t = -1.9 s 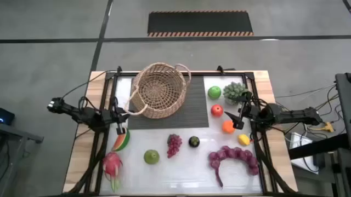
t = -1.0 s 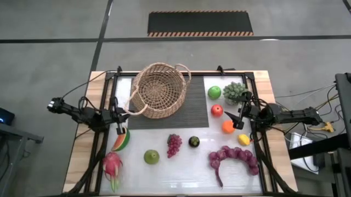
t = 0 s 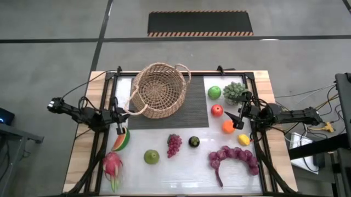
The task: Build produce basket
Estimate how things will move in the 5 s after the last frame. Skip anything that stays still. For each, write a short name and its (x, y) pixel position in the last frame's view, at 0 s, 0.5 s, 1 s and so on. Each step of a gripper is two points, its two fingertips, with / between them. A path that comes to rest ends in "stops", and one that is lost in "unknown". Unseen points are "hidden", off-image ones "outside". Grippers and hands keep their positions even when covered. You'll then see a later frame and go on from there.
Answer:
robot's left gripper: (135, 113)/(135, 113) (135, 113)/(135, 113) (134, 112)/(134, 112) (124, 103)/(124, 103) (115, 96)/(115, 96) (116, 97)/(116, 97) (118, 99)/(118, 99) stops
robot's right gripper: (221, 114)/(224, 101) (221, 114)/(224, 101) (221, 114)/(223, 102) (221, 113)/(222, 103) (222, 113)/(223, 102) (221, 112)/(223, 101) (222, 112)/(223, 101) (223, 108)/(224, 99) (217, 111)/(218, 100) (201, 119)/(202, 107) (195, 133)/(196, 121)

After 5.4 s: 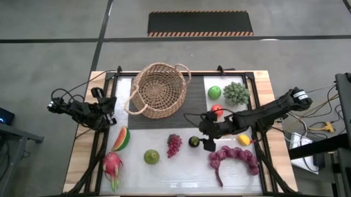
dark mangosteen: (194, 142) (194, 142) (194, 142) (193, 140) (192, 137) (183, 125) (167, 105) (157, 93) hidden hidden hidden
wicker basket: (160, 90) (160, 90) (160, 90) (160, 90) (160, 90) (160, 90) (160, 90) (160, 90) (160, 90) (160, 90) (178, 89)
robot's right gripper: (197, 140)/(198, 128) (194, 148)/(195, 136) (193, 148)/(194, 138) (193, 146)/(194, 138) (194, 145)/(195, 137) (182, 128)/(184, 119) (167, 108)/(168, 98) (155, 96)/(157, 88) (157, 88)/(160, 80) (159, 90)/(163, 82) (160, 91)/(165, 81)

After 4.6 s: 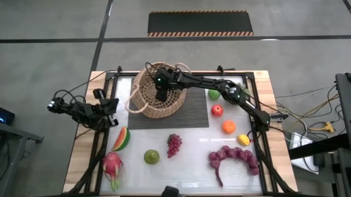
dark mangosteen: hidden hidden (192, 107) hidden (200, 89) (186, 96) (179, 99) stops
wicker basket: (160, 90) (182, 89) (200, 87) (197, 83) (188, 84) (174, 88) (168, 90) stops
bright green lime: (214, 94) hidden hidden hidden hidden hidden (231, 79) stops
robot's left gripper: (120, 101)/(120, 101) (121, 101)/(121, 101) (121, 101)/(121, 101) (121, 102)/(121, 102) (121, 101)/(121, 101) (121, 101)/(121, 101) (122, 102)/(122, 102) (118, 114)/(118, 114) (127, 115)/(127, 115) (146, 127)/(146, 127) (160, 137)/(160, 137)
robot's right gripper: (159, 90)/(163, 81) (162, 95)/(167, 84) (175, 104)/(179, 92) (188, 81)/(191, 76) (164, 74)/(164, 74) (167, 77)/(167, 76) (184, 108)/(184, 108) (198, 128)/(198, 128) (208, 129)/(208, 129) (219, 119)/(219, 119) (221, 118)/(221, 118)

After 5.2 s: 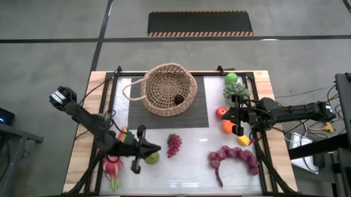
green pear: (151, 157) (151, 157) hidden (151, 157) (153, 153) (159, 135) (165, 117) hidden hidden hidden hidden
robot's left gripper: (161, 148)/(161, 148) (163, 158)/(163, 158) (159, 157)/(159, 157) (153, 152)/(156, 160) (153, 151)/(155, 159) (154, 153)/(154, 158) (165, 130)/(167, 136) (169, 87)/(172, 91) (169, 84)/(172, 88) (166, 82)/(169, 85) (164, 80)/(168, 86)

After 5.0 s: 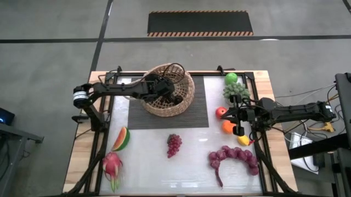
robot's left gripper: (164, 80)/(168, 86) (166, 77)/(171, 84) (176, 109)/(178, 119) (174, 122)/(175, 133) (173, 123)/(173, 133) (165, 117)/(166, 128) (153, 110)/(156, 120) (150, 109)/(153, 120) stops
robot's right gripper: (220, 118)/(220, 118) (220, 118)/(220, 118) (220, 118)/(220, 118) (219, 119)/(218, 118) (214, 122)/(212, 115) (213, 122)/(211, 115) (206, 122)/(204, 115) (215, 116)/(219, 111) (218, 119)/(227, 115) (217, 117)/(227, 114) (217, 116)/(227, 112)

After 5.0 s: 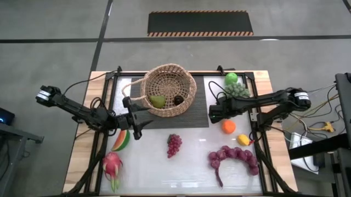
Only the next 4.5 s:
red apple: hidden hidden hidden (199, 135) (184, 127) (167, 99) (164, 85) (166, 87) stops
robot's right gripper: (217, 116)/(227, 112) (216, 115)/(224, 112) (216, 116)/(222, 113) (203, 131)/(207, 125) (188, 139)/(189, 130) (169, 99)/(172, 90) (167, 83)/(171, 76) (167, 85)/(170, 78) (165, 86)/(169, 76) (170, 89)/(175, 78)

